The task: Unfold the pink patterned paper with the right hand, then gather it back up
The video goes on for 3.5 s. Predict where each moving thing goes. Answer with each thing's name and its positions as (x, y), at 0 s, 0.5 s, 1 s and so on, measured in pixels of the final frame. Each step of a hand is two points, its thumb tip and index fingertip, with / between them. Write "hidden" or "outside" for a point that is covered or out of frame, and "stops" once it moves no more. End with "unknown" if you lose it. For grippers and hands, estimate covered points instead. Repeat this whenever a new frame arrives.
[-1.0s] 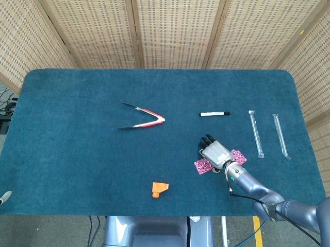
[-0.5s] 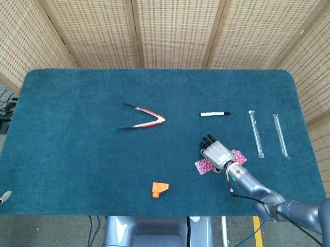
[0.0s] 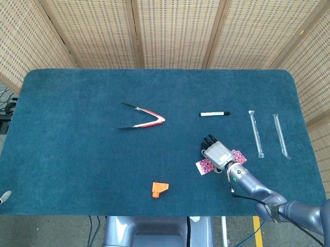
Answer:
pink patterned paper card: (206, 166) (213, 161) (225, 160) (234, 160) (235, 158) (233, 159) stops
right robot hand: (205, 155)/(203, 145) (212, 150)/(210, 139) (223, 147)/(220, 135) (233, 148)/(229, 135) (235, 147)/(232, 134) (234, 145)/(230, 132) (236, 137)/(235, 125) (254, 128)/(258, 117)

